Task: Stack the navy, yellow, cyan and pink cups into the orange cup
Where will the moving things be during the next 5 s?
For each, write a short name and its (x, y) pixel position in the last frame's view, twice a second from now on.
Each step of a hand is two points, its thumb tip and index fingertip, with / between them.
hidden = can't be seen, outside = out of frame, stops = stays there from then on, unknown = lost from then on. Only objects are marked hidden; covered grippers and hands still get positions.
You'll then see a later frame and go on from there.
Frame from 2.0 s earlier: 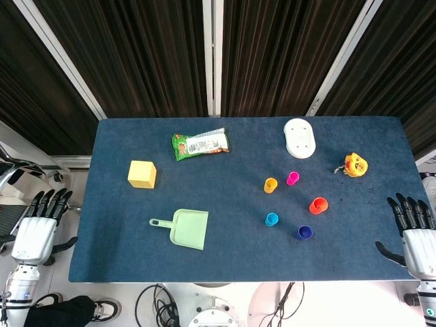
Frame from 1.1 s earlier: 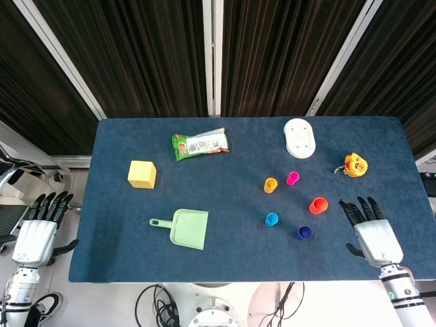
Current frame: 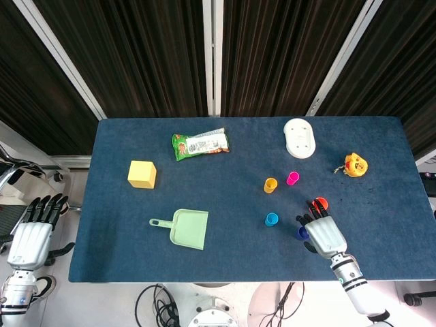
navy cup: (304, 233) (302, 232) (310, 217) (324, 205) (327, 203) (319, 205) (319, 205) hidden (319, 205) stops
yellow cup: (270, 185) (270, 185) (270, 185) (270, 185) (270, 185) (270, 185) (270, 185) (270, 185) (270, 185) (271, 186) (285, 188)
left robot hand: (74, 244)/(67, 196) (74, 243)/(67, 196) (74, 244)/(67, 196) (75, 243)/(68, 196) (74, 242)/(68, 195) (74, 241)/(68, 194) (74, 240)/(67, 193) (69, 243)/(60, 196) (65, 243)/(56, 196) stops
right robot hand: (305, 243)/(297, 218) (301, 240)/(296, 222) (307, 224)/(307, 207) (321, 212)/(323, 195) (324, 210)/(326, 193) (323, 211)/(322, 189) (313, 200)/(311, 176) (284, 188)/(279, 166) (274, 191)/(267, 169) (270, 192)/(266, 175) (283, 194)/(281, 177)

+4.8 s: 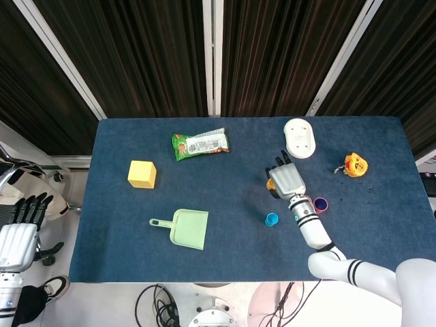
yellow cup: (272, 184) (304, 193) (323, 200) (322, 203) stops
cyan cup: (271, 219) (271, 219) (271, 219) (271, 219) (271, 219) (271, 219) (271, 219) (271, 219) (271, 219) (284, 206) (324, 201)
left robot hand: (63, 243)/(53, 196) (66, 244)/(57, 197) (68, 245)/(60, 198) (67, 245)/(60, 198) (68, 244)/(61, 198) (66, 246)/(58, 199) (66, 245)/(57, 198) (65, 245)/(56, 198) (65, 245)/(55, 198) (65, 245)/(57, 198) (70, 244)/(63, 198)
right robot hand: (270, 190)/(267, 174) (302, 200)/(301, 183) (321, 207)/(321, 190) (320, 209)/(319, 192) (314, 212)/(305, 180) (289, 226)/(272, 194) (276, 229)/(264, 204) (270, 228)/(262, 208) (270, 226)/(263, 209) (282, 213)/(279, 196) (321, 206)/(322, 189)

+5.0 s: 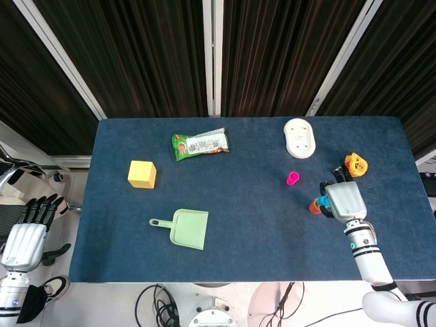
pink cup: (293, 178) (293, 178) (293, 178) (293, 178) (293, 178) (293, 178) (293, 178) (294, 175) (313, 188) (324, 198) (322, 201)
right robot hand: (321, 206)/(322, 189) (319, 209)/(319, 191) (319, 209)/(315, 183) (313, 191)/(310, 165) (294, 187)/(291, 163) (292, 188)/(290, 167) (290, 186)/(289, 169) (290, 181)/(291, 165) (309, 194)/(310, 177) (321, 204)/(322, 187) (319, 207)/(320, 191)

